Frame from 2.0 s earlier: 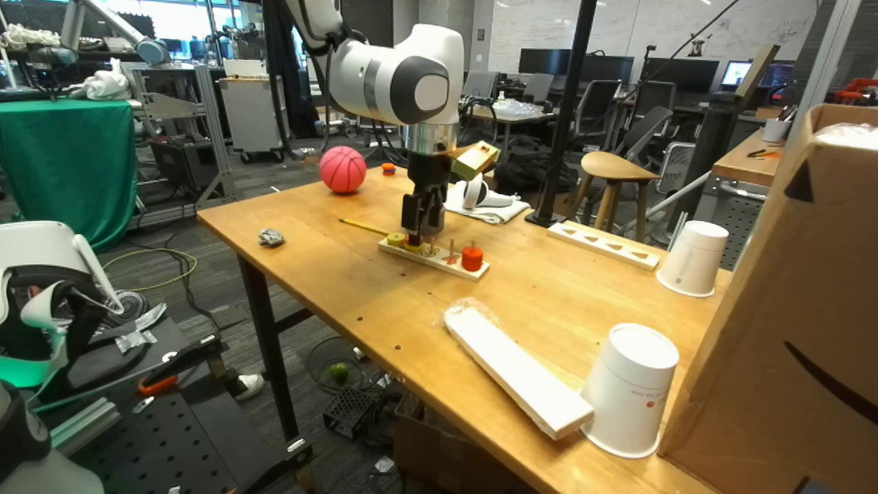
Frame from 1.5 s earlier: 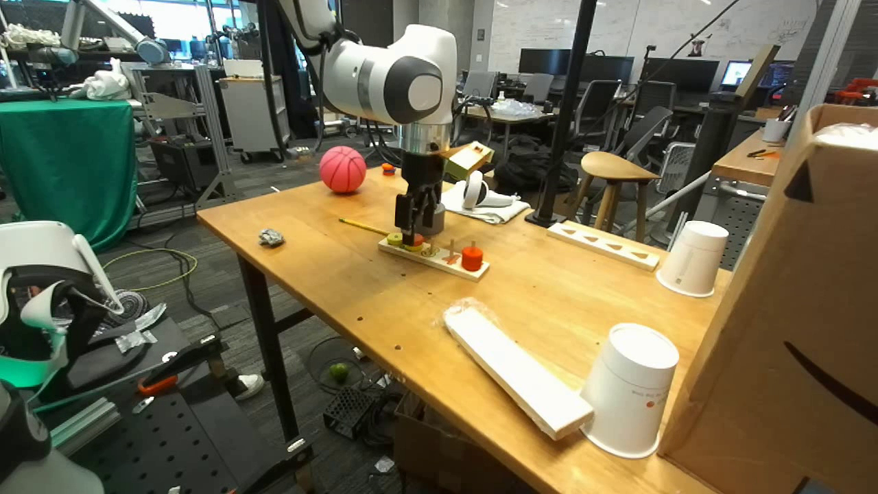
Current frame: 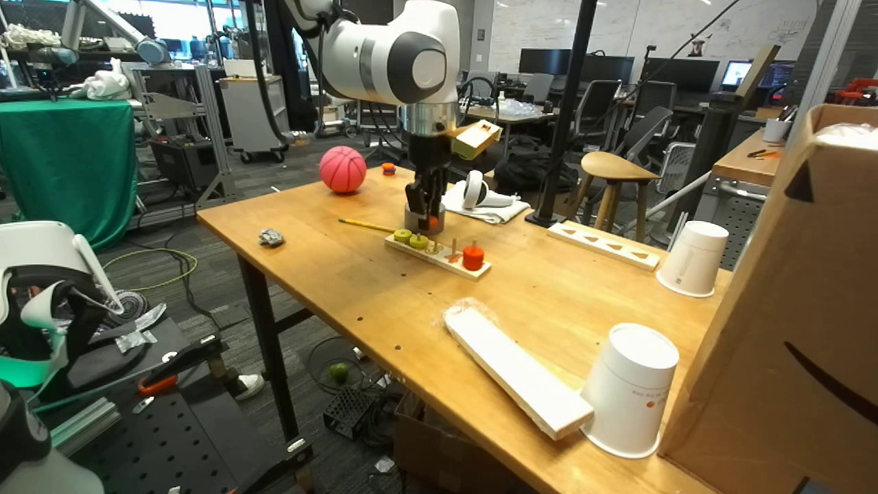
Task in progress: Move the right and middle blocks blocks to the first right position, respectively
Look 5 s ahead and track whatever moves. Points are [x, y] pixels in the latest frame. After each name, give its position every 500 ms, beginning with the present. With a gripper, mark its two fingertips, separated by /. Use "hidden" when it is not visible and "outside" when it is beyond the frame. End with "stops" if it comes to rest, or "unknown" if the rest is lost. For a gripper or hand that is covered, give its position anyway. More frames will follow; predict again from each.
orange ring block: [429, 222] [452, 219] [473, 219] [478, 231] [473, 240] [475, 238] [479, 235] [481, 235] [482, 236] [477, 236] [473, 236]
gripper: [433, 220]/[425, 229] [461, 214]/[452, 223] [478, 218]/[469, 228] [484, 231]/[474, 240] [477, 239]/[467, 248] [480, 237]/[470, 247] [484, 235]/[474, 244] [485, 234]/[475, 244] [488, 236]/[478, 245] [486, 238]/[476, 248] [477, 236]/[467, 245]

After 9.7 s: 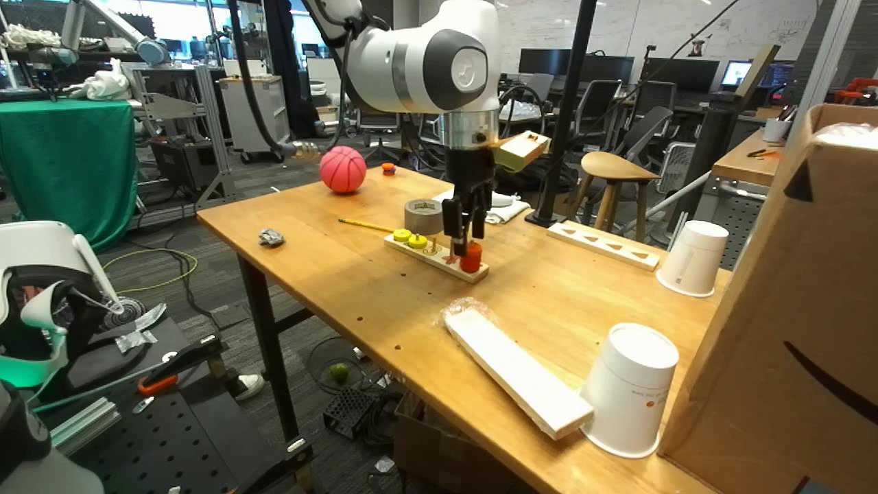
yellow ring block: [417, 242] [417, 242] [417, 242] [417, 242] [417, 242] [418, 242] [419, 242] [423, 237] [447, 219] [464, 218] [474, 230]
gripper: [478, 239]/[462, 255] [462, 213]/[442, 233] [429, 210]/[407, 229] [422, 220]/[400, 238] [422, 227]/[401, 244] [425, 234]/[409, 248] [423, 239]/[414, 247] [426, 237]/[417, 245] [450, 212]/[441, 221] [476, 217]/[465, 226] [485, 227]/[474, 236]

